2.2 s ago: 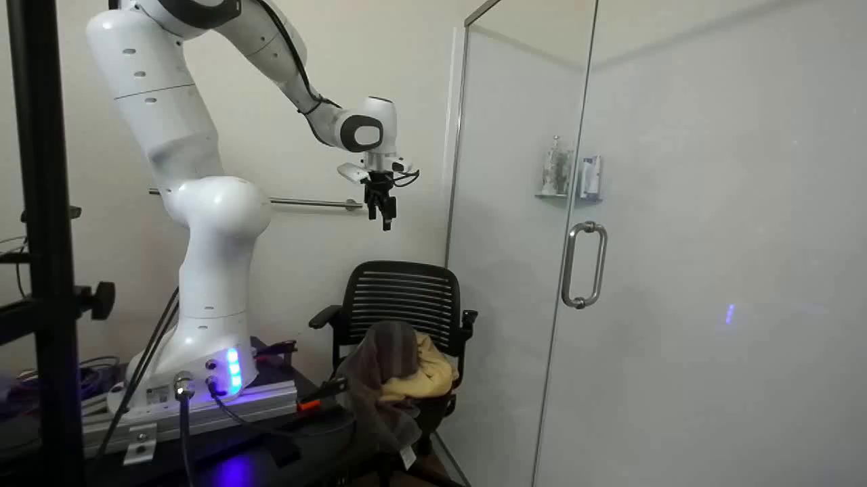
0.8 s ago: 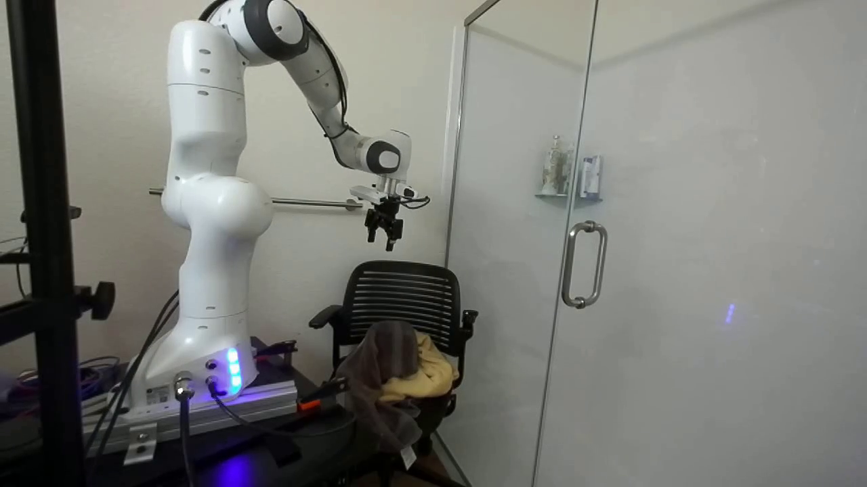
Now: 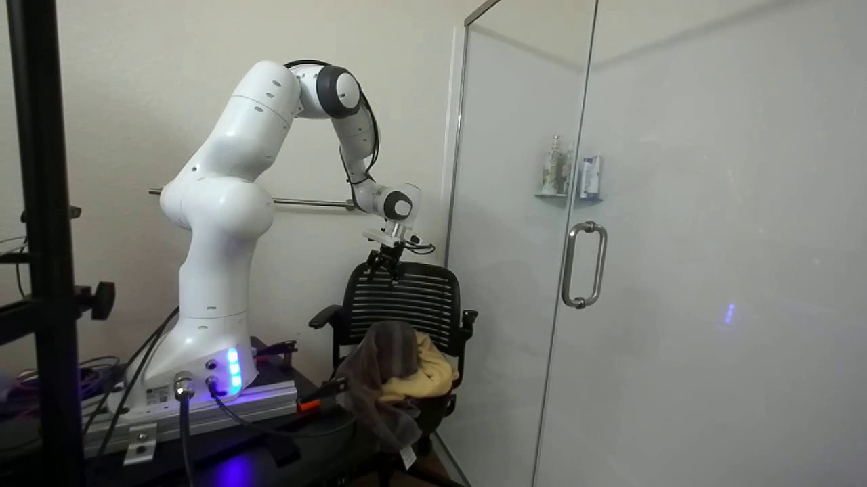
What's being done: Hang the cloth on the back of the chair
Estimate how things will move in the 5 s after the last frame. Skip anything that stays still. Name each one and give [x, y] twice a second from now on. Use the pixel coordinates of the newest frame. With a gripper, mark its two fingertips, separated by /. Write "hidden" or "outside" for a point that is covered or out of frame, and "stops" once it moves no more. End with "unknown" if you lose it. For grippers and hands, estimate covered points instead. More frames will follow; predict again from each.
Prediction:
gripper: [390, 291]/[371, 282] [386, 282]/[367, 275] [385, 299]/[366, 294] [372, 310]/[357, 309] [374, 305]/[358, 305] [382, 325]/[361, 327] [382, 334]/[360, 335] [391, 343]/[368, 344] [381, 347]/[368, 346] [376, 348]/[376, 348] [381, 329]/[381, 329]

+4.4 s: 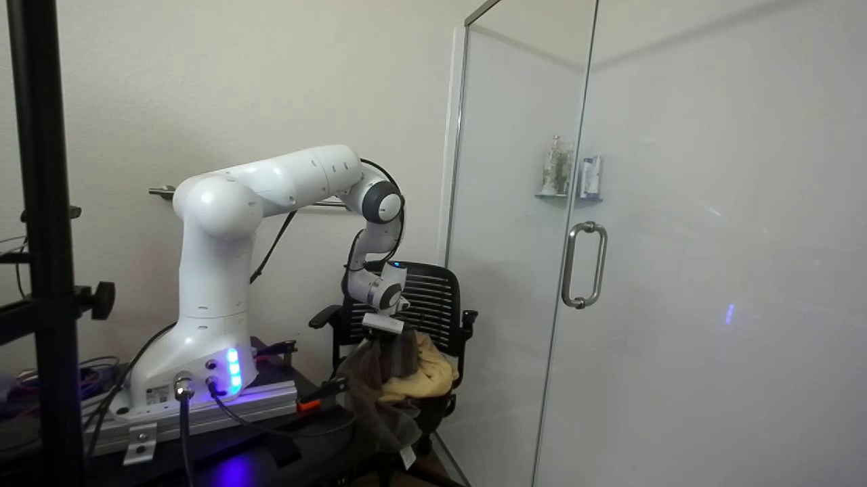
gripper: [376, 349]/[375, 348] [382, 336]/[382, 336] [376, 310]/[372, 309] [381, 324]/[363, 322] [388, 344]/[370, 341] [382, 347]/[380, 347] [380, 347]/[380, 347] [385, 331]/[385, 331] [379, 301]/[376, 301] [372, 323]/[355, 319] [368, 343]/[350, 337]

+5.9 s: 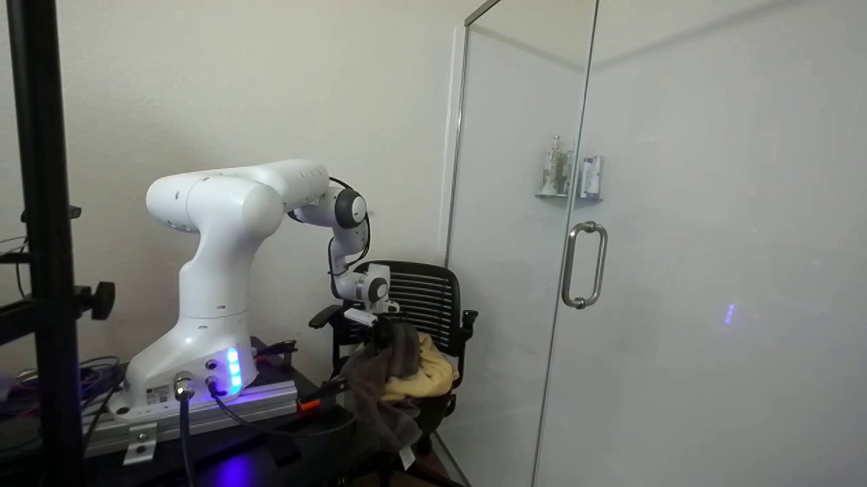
brown towel: [379, 384] [379, 384] [379, 384] [379, 384] [380, 384] [380, 384] [380, 383] [380, 381] [376, 379] [370, 375] [371, 366]
gripper: [376, 356]/[367, 353] [373, 354]/[373, 354] [375, 332]/[375, 332] [371, 320]/[367, 318] [362, 338]/[348, 330] [351, 355]/[338, 348] [360, 361]/[351, 360] [382, 361]/[373, 360] [386, 354]/[380, 351] [386, 351]/[386, 351] [387, 347]/[387, 347]

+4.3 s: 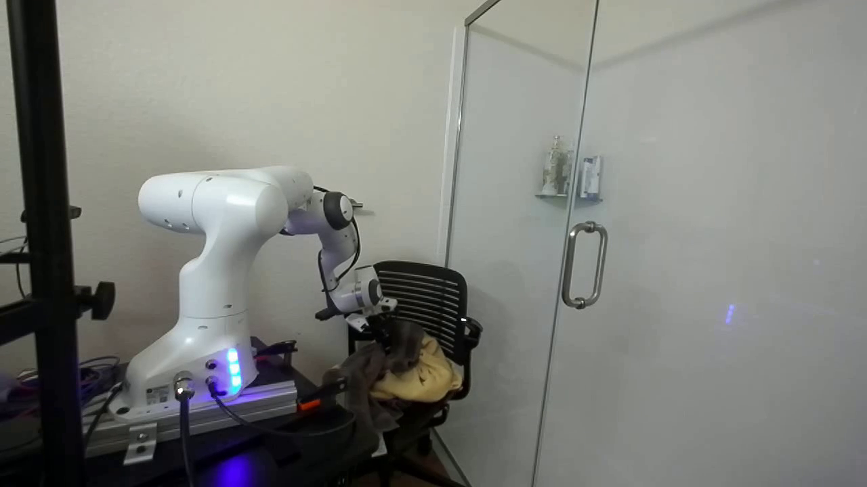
brown towel: [371, 376] [369, 371] [374, 357] [369, 330] [370, 306] [372, 281] [374, 266] [382, 258] [402, 225] [410, 231] [417, 239]
gripper: [387, 352]/[385, 351] [387, 350]/[387, 350] [384, 326]/[384, 326] [373, 286]/[373, 286] [369, 252]/[369, 252] [370, 204]/[370, 204] [383, 214]/[383, 214] [386, 210]/[386, 210] [411, 149]/[411, 149] [430, 159]/[430, 159] [428, 174]/[428, 174]

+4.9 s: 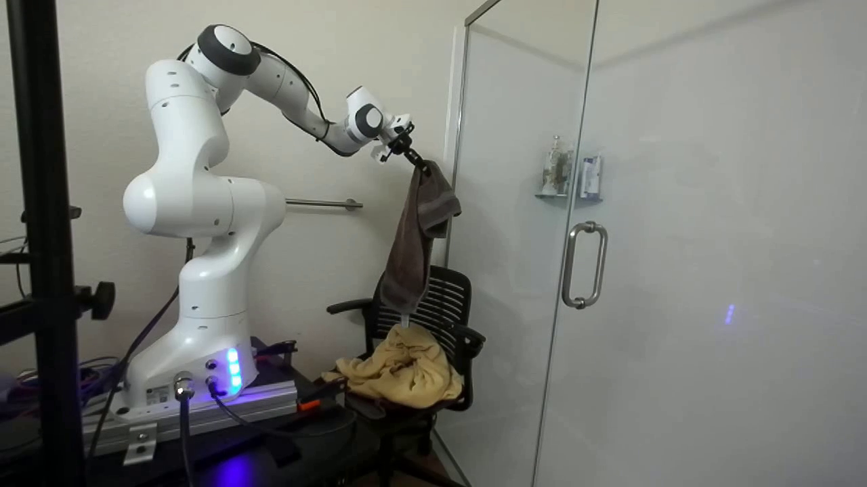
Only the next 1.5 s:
brown towel: [417, 237] [415, 254] [424, 260] [416, 321]
gripper: [428, 172]/[428, 172] [434, 192]/[434, 192] [423, 184]/[423, 184] [433, 197]/[433, 197]

